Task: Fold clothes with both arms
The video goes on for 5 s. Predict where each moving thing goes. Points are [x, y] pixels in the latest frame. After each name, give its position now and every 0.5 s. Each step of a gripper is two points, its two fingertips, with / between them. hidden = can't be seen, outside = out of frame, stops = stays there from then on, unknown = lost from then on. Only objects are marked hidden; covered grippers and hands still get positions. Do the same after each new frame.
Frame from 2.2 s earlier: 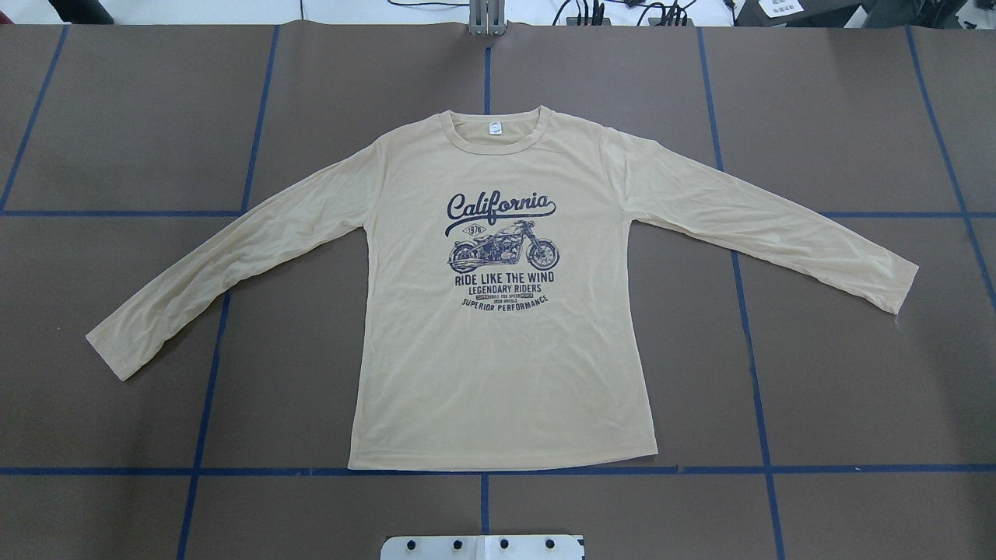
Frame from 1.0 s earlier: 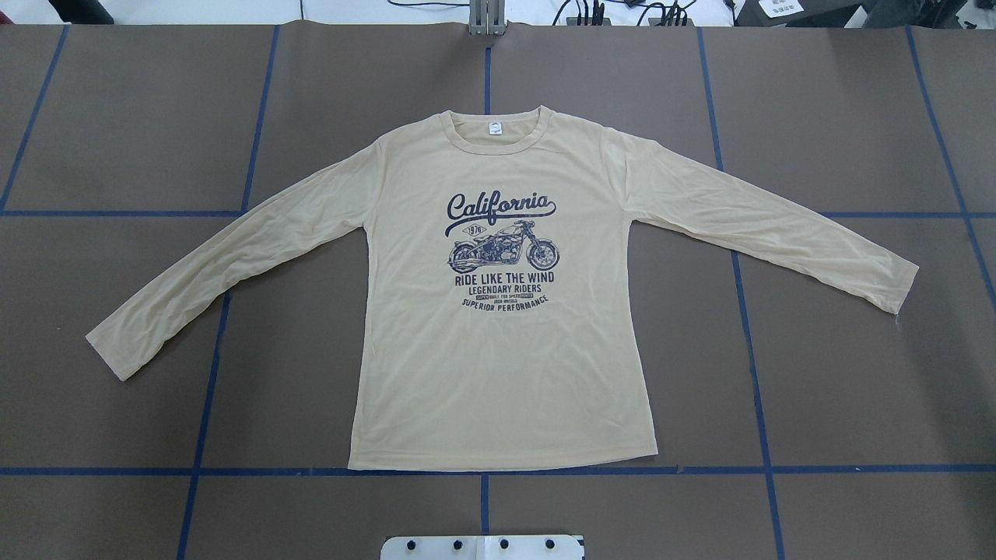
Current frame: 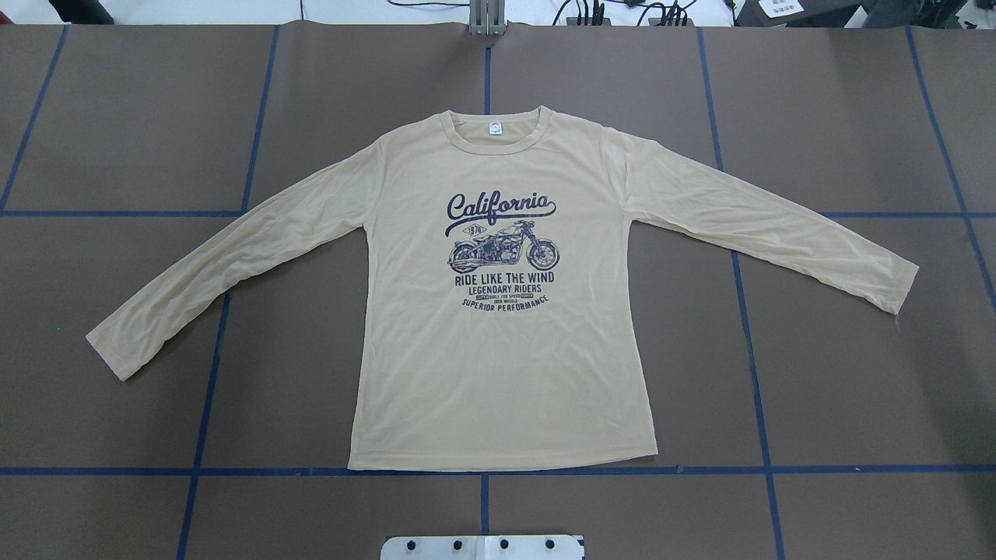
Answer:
cream long-sleeve shirt: [501, 286] [501, 286] [501, 286] [501, 286] [501, 286] [501, 286] [501, 286] [500, 286] [497, 285] [486, 287] [474, 289]
robot's right gripper: outside [935, 231]/[987, 231] [884, 238]/[921, 238] [891, 259]/[925, 258] [896, 267]/[925, 266] [896, 271]/[924, 270] [902, 267]/[905, 267] [886, 243]/[887, 243] [819, 156]/[820, 156] [631, 102]/[632, 103] [473, 94]/[474, 94]

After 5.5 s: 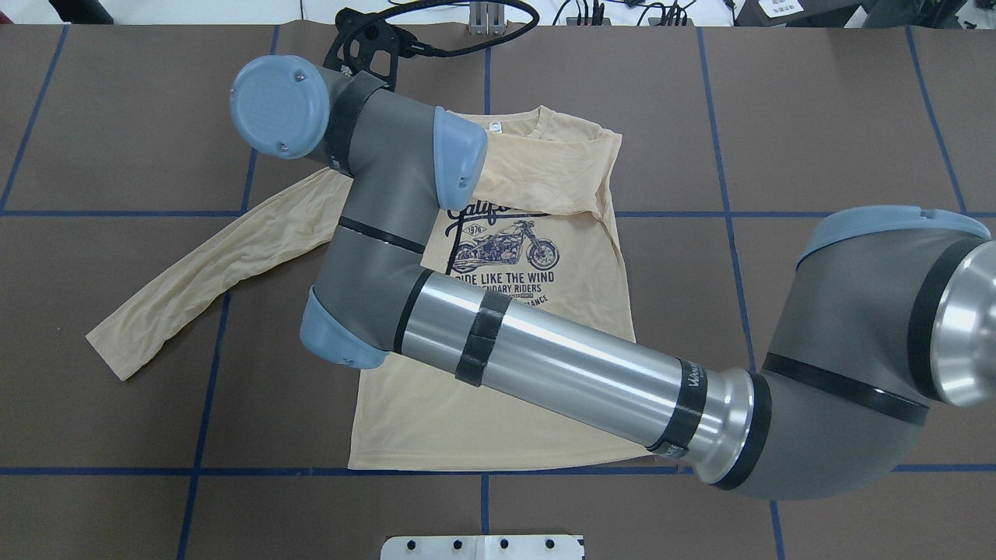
robot's left gripper: outside outside outside outside/[13, 186] [64, 218]/[110, 247] [116, 276]/[165, 297] [114, 324]/[163, 347] [110, 348]/[154, 370] [115, 357]/[145, 372] [121, 362]/[133, 368] [130, 360]/[130, 360]
robot's right gripper: [397, 120]/[398, 121] [341, 112]/[371, 127] [347, 76]/[409, 102] [499, 74]/[566, 88] [730, 114]/[802, 112] [905, 163]/[972, 153] [941, 174]/outside stops

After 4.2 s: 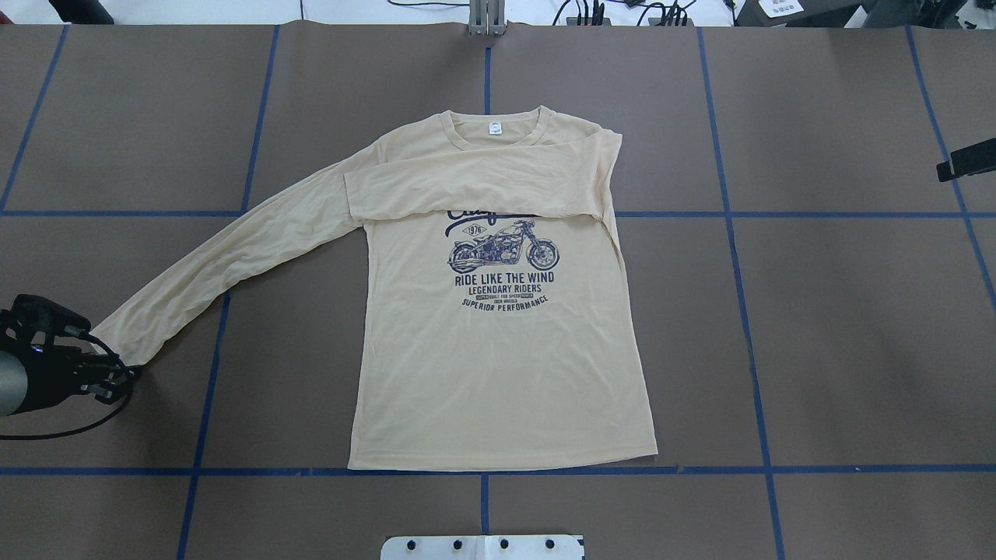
cream long-sleeve shirt: [464, 291] [464, 291] [465, 291] [471, 290] [480, 288] [494, 290] stops
robot's left gripper: [116, 360]/[141, 372] [127, 364]/[127, 364] [132, 354]/[132, 354] [163, 258]/[164, 258] [280, 129]/[280, 129] [423, 83]/[424, 83] [547, 108]/[547, 108] [612, 136]/[615, 136] [610, 142]/[672, 139] [556, 168]/[618, 179] [405, 223]/[462, 245]
robot's right gripper: [941, 173]/outside [940, 172]/outside [939, 170]/outside [937, 169]/outside [937, 168]/outside [937, 169]/outside [937, 169]/outside [937, 169]/outside [935, 167]/outside [905, 163]/[970, 162] [809, 203]/[875, 208]

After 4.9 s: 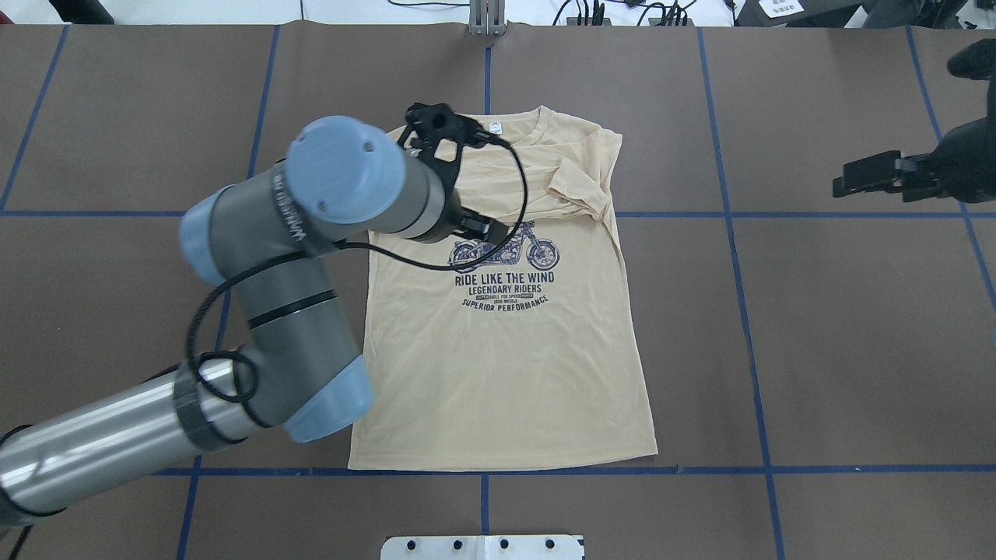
robot's left gripper: [431, 214]/[489, 234] [297, 271]/[356, 292] [308, 374]/[367, 379] [329, 433]/[374, 434] [342, 445]/[369, 445] [344, 456]/[370, 457] [345, 458]/[368, 459] [348, 460]/[366, 461] [355, 461]/[356, 462] [361, 462]/[361, 462] [370, 462]/[370, 462]
robot's right gripper: [831, 192]/[896, 196] [714, 280]/[779, 289] [663, 353]/[727, 365] [653, 371]/[716, 383] [652, 373]/[715, 385] [651, 376]/[714, 387] [650, 376]/[714, 387] [651, 376]/[714, 387] [649, 380]/[712, 391] [641, 404]/[701, 414] [629, 425]/[673, 431]

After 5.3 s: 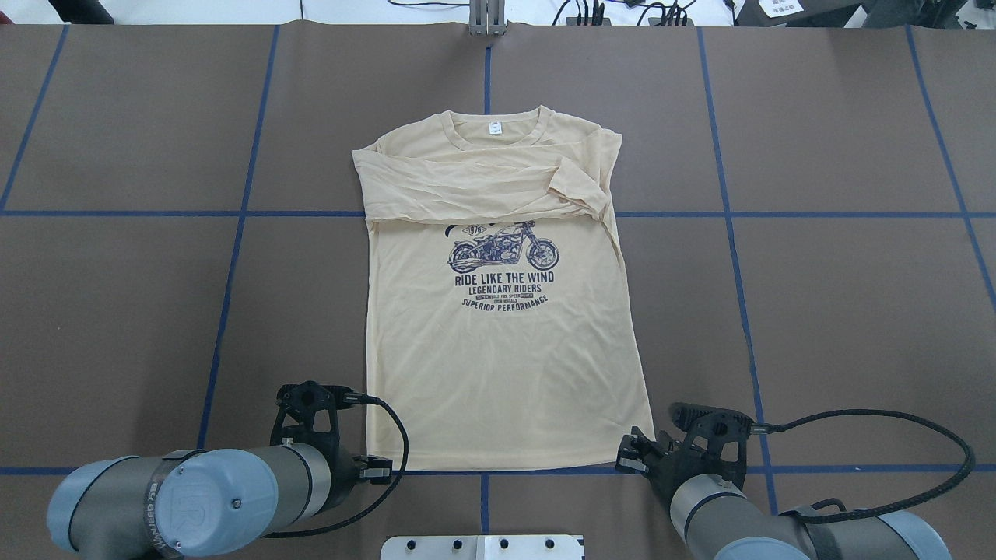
cream long-sleeve shirt: [498, 292] [498, 292] [498, 292] [498, 292] [498, 292] [498, 292] [497, 294] [491, 331] [482, 380] [476, 344] [475, 310]
robot's left gripper: [370, 462]/[371, 462] [370, 462]/[371, 462] [370, 462]/[371, 462] [369, 460]/[370, 460] [369, 460]/[370, 460] [369, 460]/[370, 460] [371, 460]/[372, 460] [339, 517]/[340, 517] [313, 541]/[314, 542] [333, 410]/[334, 410] [314, 290]/[315, 290]
robot's right gripper: [631, 433]/[662, 437] [638, 436]/[664, 439] [640, 436]/[666, 439] [640, 440]/[661, 443] [639, 443]/[659, 445] [645, 444]/[648, 444] [639, 438]/[639, 438] [650, 478]/[651, 478] [659, 497]/[660, 497] [611, 365]/[612, 365] [621, 268]/[622, 269]

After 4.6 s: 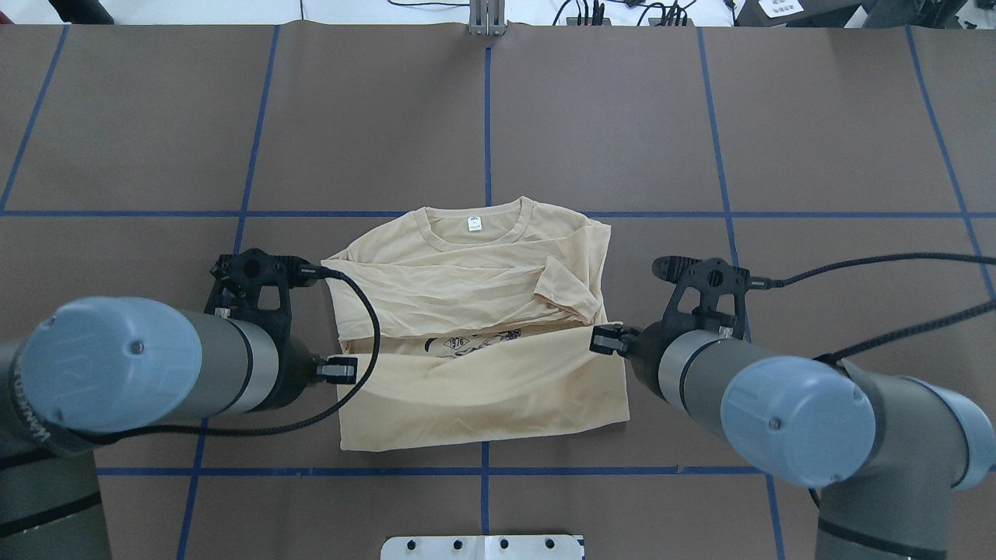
cream long-sleeve shirt: [475, 330] [475, 303] [475, 296] [476, 292] [476, 292] [476, 292] [476, 292] [476, 292] [476, 292] [476, 292] [451, 277]
robot's left gripper: [330, 369]/[331, 369] [315, 268]/[316, 268] [329, 222]/[330, 222] [343, 211]/[344, 211] [334, 198]/[353, 202] [290, 242]/[345, 252] [321, 326]/[374, 334] [337, 355]/[380, 361] [344, 364]/[380, 370] [363, 369]/[364, 369] [327, 319]/[328, 319]
robot's right gripper: [616, 332]/[617, 332] [619, 251]/[619, 252] [603, 201]/[604, 201] [606, 193]/[607, 193] [599, 176]/[618, 181] [605, 176]/[662, 183] [614, 180]/[672, 187] stops

